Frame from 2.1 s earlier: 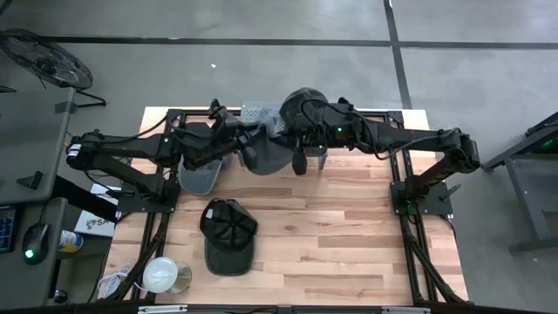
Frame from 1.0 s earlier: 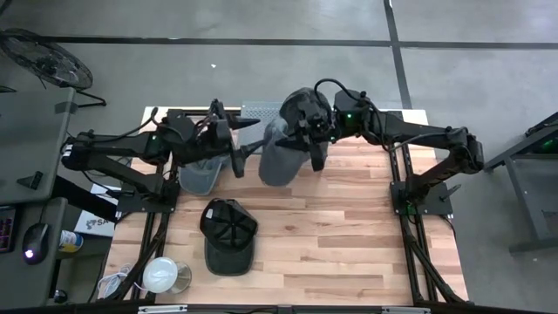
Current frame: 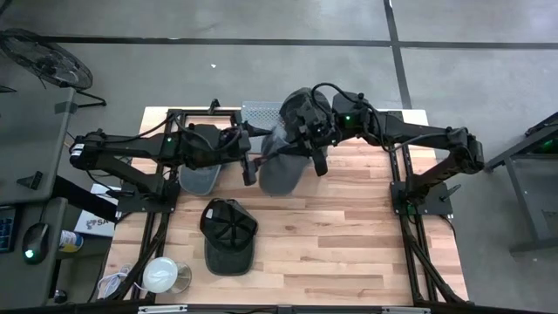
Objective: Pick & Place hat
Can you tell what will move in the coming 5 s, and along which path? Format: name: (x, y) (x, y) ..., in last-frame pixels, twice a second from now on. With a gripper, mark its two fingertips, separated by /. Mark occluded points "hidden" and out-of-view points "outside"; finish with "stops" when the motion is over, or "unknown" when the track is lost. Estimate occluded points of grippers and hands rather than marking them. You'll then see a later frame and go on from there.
blue-gray baseball cap: (282, 159) (282, 158) (280, 158) (278, 159) (277, 157) (270, 151) (257, 133) (254, 120) (259, 119) stops
robot's left gripper: (273, 132)/(278, 153) (273, 139)/(276, 152) (274, 147)/(274, 147) (273, 147)/(273, 148) (273, 146)/(273, 146) (267, 138)/(267, 138) (247, 112)/(247, 112) (255, 103)/(255, 103) (258, 99)/(258, 99) (263, 104)/(263, 104) (263, 103)/(263, 103)
robot's right gripper: (278, 151)/(278, 151) (278, 151)/(278, 151) (277, 150)/(277, 150) (277, 150)/(277, 150) (280, 148)/(278, 141) (294, 136)/(294, 125) (318, 125)/(323, 115) (323, 125)/(329, 116) stops

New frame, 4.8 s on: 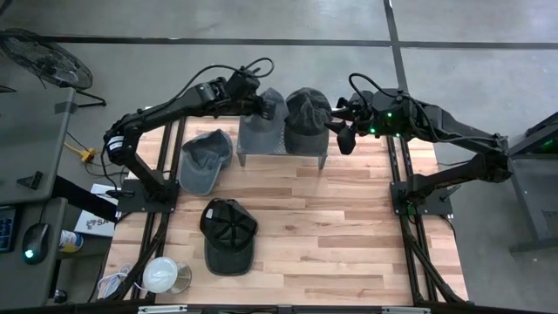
robot's left gripper: (264, 104)/(264, 104) (263, 103)/(263, 103) (261, 102)/(265, 103) (261, 99)/(267, 101) (260, 92)/(266, 96) (253, 106)/(257, 112) (231, 119)/(235, 126) (222, 151)/(226, 157) (215, 192)/(220, 196) (204, 204)/(211, 206) (201, 208)/(208, 211)
robot's right gripper: (324, 125)/(330, 115) (324, 125)/(330, 115) (324, 125)/(330, 115) (324, 124)/(330, 116) (324, 125)/(329, 116) (320, 130)/(325, 120) (313, 149)/(318, 139) (305, 180)/(309, 171) (310, 202)/(312, 191) stops

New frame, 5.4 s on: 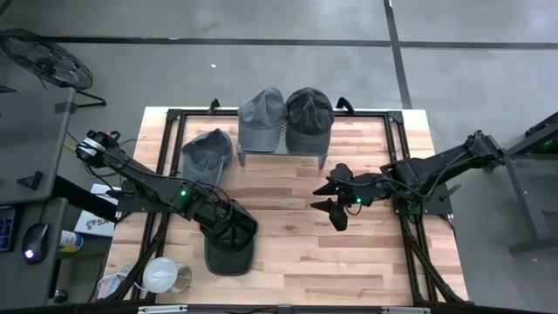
black baseball cap: (228, 236) (228, 236) (228, 236) (228, 236) (228, 236) (239, 232) (260, 224) (261, 242) (258, 252) (264, 242) (270, 233)
robot's left gripper: (201, 206)/(207, 209) (203, 212)/(209, 215) (204, 207)/(210, 210) (205, 208)/(209, 210) (207, 210)/(208, 210) (225, 205)/(225, 205) (241, 214)/(241, 214) (245, 231)/(245, 231) (251, 225)/(251, 225) (252, 220)/(252, 220) (261, 204)/(261, 204)
robot's right gripper: (311, 206)/(313, 195) (311, 207)/(313, 197) (311, 204)/(312, 194) (310, 203)/(312, 193) (310, 203)/(312, 193) (310, 205)/(312, 195) (307, 205)/(308, 194) (305, 213)/(302, 199) (295, 223)/(291, 208) (300, 234)/(296, 217) (296, 228)/(293, 213)

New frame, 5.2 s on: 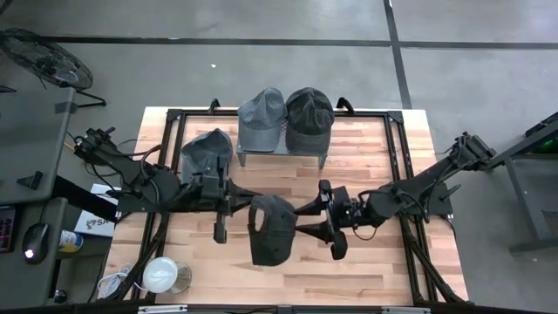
black baseball cap: (272, 229) (269, 221) (267, 215) (271, 217) (278, 214) (292, 203) (292, 205) (293, 205) (294, 206) (297, 209) (299, 208)
robot's left gripper: (263, 198)/(263, 198) (271, 186)/(271, 186) (276, 183)/(276, 183) (277, 181)/(277, 181) (279, 175)/(279, 175) (286, 175)/(286, 175) (287, 174)/(287, 174) (288, 174)/(288, 174) (289, 173)/(289, 173) (294, 176)/(294, 176) (297, 179)/(297, 179)
robot's right gripper: (296, 228)/(293, 214) (292, 218)/(291, 208) (292, 222)/(291, 212) (299, 239)/(296, 222) (304, 231)/(305, 217) (308, 221)/(311, 210) (314, 216)/(317, 208) (315, 212)/(318, 206) stops

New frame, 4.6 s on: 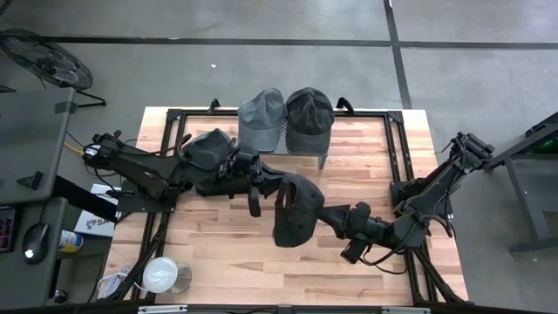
black baseball cap: (297, 209) (300, 208) (302, 207) (304, 203) (301, 186) (299, 168) (303, 145) (307, 122) (311, 113) stops
robot's left gripper: (294, 177)/(294, 177) (297, 179)/(297, 179) (296, 176)/(296, 177) (287, 152)/(293, 170) (255, 136)/(263, 159) (246, 132)/(254, 155) (239, 131)/(247, 156) (229, 120)/(241, 143) (224, 117)/(238, 140) (216, 110)/(233, 131) (215, 109)/(232, 130)
robot's right gripper: (314, 213)/(316, 210) (317, 210)/(317, 208) (321, 202)/(321, 200) (320, 205)/(321, 203) (323, 195)/(323, 193) (314, 158)/(314, 156) (317, 124)/(318, 123) (323, 101)/(324, 100) (330, 86)/(331, 85) (324, 91)/(325, 90) (321, 94)/(321, 93)

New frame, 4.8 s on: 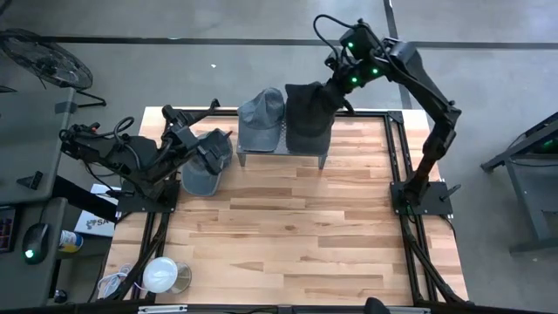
black baseball cap: (310, 117) (313, 117) (315, 122) (315, 123) (316, 123) (316, 129) stops
robot's right gripper: (319, 95)/(320, 94) (326, 94)/(327, 93) (328, 105)/(329, 105) (326, 110)/(327, 109) (327, 106)/(328, 105) (329, 113)/(329, 112) stops

